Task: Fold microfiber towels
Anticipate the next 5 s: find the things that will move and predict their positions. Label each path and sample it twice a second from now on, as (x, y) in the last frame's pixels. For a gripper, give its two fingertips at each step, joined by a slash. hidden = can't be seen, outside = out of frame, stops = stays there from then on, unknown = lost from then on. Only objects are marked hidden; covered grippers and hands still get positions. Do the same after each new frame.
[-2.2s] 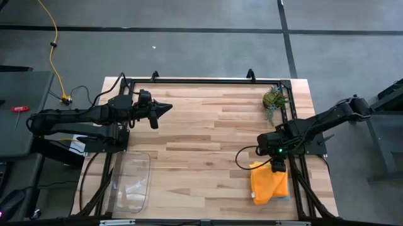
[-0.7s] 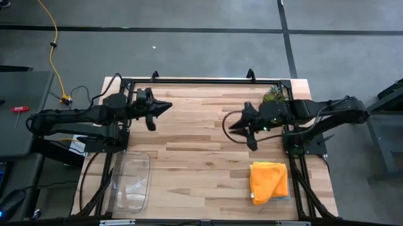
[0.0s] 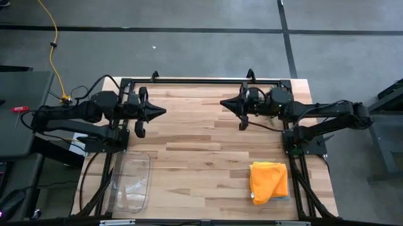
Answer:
stack of folded microfiber towels: (269, 182) (269, 182) (269, 182) (269, 182) (269, 182) (269, 182) (267, 180) (250, 168) (221, 145) (203, 135) (200, 137)
robot's right gripper: (220, 103)/(220, 103) (220, 102)/(220, 102) (232, 136)/(232, 136) (270, 174)/(270, 174) (277, 187)/(277, 187) (277, 182)/(277, 182) (270, 183)/(270, 183) (254, 167)/(254, 167) (222, 141)/(222, 141) (205, 141)/(205, 141) (202, 141)/(202, 141)

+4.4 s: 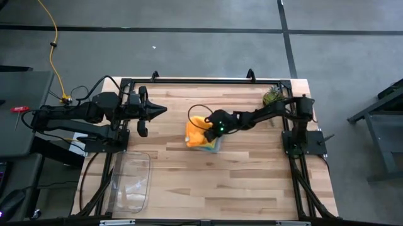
stack of folded microfiber towels: (203, 134) (201, 136) (198, 138) (198, 138) (198, 138) (198, 138) (197, 137) (192, 132) (182, 124) (179, 122) (179, 122)
robot's left gripper: (167, 109)/(167, 109) (167, 109)/(167, 109) (167, 109)/(167, 109) (167, 105)/(167, 105) (176, 112)/(176, 112) (193, 120)/(193, 120) (202, 141)/(202, 141) (193, 133)/(193, 133) (180, 122)/(180, 122) (183, 117)/(183, 117) (187, 113)/(187, 113)
robot's right gripper: (206, 138)/(206, 138) (202, 142)/(202, 142) (203, 132)/(203, 132) (220, 115)/(220, 115) (233, 121)/(233, 121) (244, 113)/(244, 113) (238, 117)/(238, 117) stops

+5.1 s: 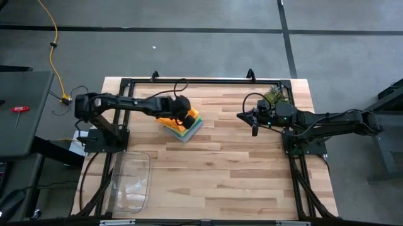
robot's left gripper: (186, 113)/(186, 113) (182, 116)/(182, 116) (187, 124)/(187, 124) (186, 121)/(186, 121) (177, 122)/(177, 124) (179, 135)/(177, 148) (180, 130)/(179, 143) (180, 137)/(178, 149) (180, 132)/(179, 145) (182, 129)/(182, 137) (181, 132)/(181, 133)
robot's right gripper: (236, 115)/(236, 115) (237, 115)/(237, 115) (237, 116)/(237, 116) (237, 115)/(237, 115) (237, 115)/(237, 115) (237, 115)/(237, 115) (237, 116)/(237, 116) (237, 120)/(237, 120) (237, 121)/(237, 121) (237, 125)/(237, 125) (237, 128)/(237, 128)

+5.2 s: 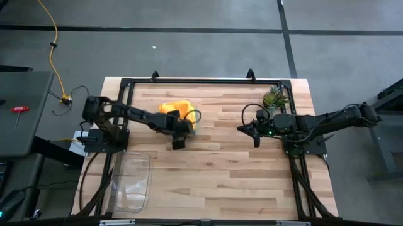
stack of folded microfiber towels: (178, 118) (178, 115) (176, 113) (170, 115) (157, 140) (143, 161) (125, 171) (130, 169) (129, 168) (130, 173) (131, 178)
robot's left gripper: (181, 131)/(181, 131) (179, 121)/(179, 122) (177, 117)/(177, 118) (169, 113)/(168, 114) (153, 134)/(153, 135) (135, 163)/(135, 164) (116, 173)/(116, 175) (125, 169)/(125, 170) (126, 163)/(126, 164) (127, 175)/(126, 176) (130, 188)/(130, 189)

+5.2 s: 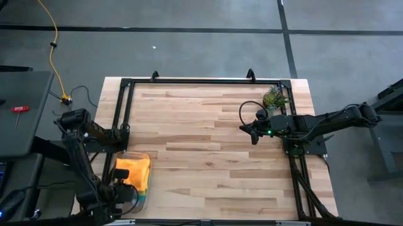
robot's left gripper: (129, 191)/(129, 192) (127, 198)/(126, 200) (127, 196)/(125, 204) (128, 195)/(123, 206) (129, 176)/(128, 180) (123, 187)/(123, 187) (120, 194)/(120, 194) (121, 189)/(121, 189) (148, 145)/(148, 145) (167, 126)/(167, 126) (173, 106)/(173, 106)

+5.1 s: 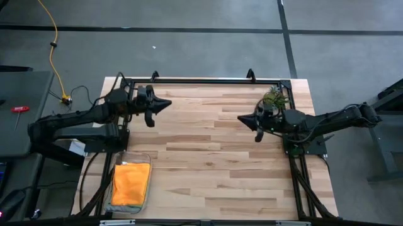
robot's left gripper: (172, 103)/(172, 103) (173, 109)/(173, 109) (173, 110)/(173, 110) (172, 117)/(172, 117) (165, 123)/(165, 123) (161, 125)/(161, 125) stops
robot's right gripper: (237, 118)/(237, 118) (239, 114)/(239, 114) (241, 115)/(241, 115) (243, 116)/(243, 116) (242, 118)/(242, 118) (242, 118)/(242, 118) (248, 121)/(248, 121) (260, 125)/(260, 125) (253, 133)/(253, 133) stops

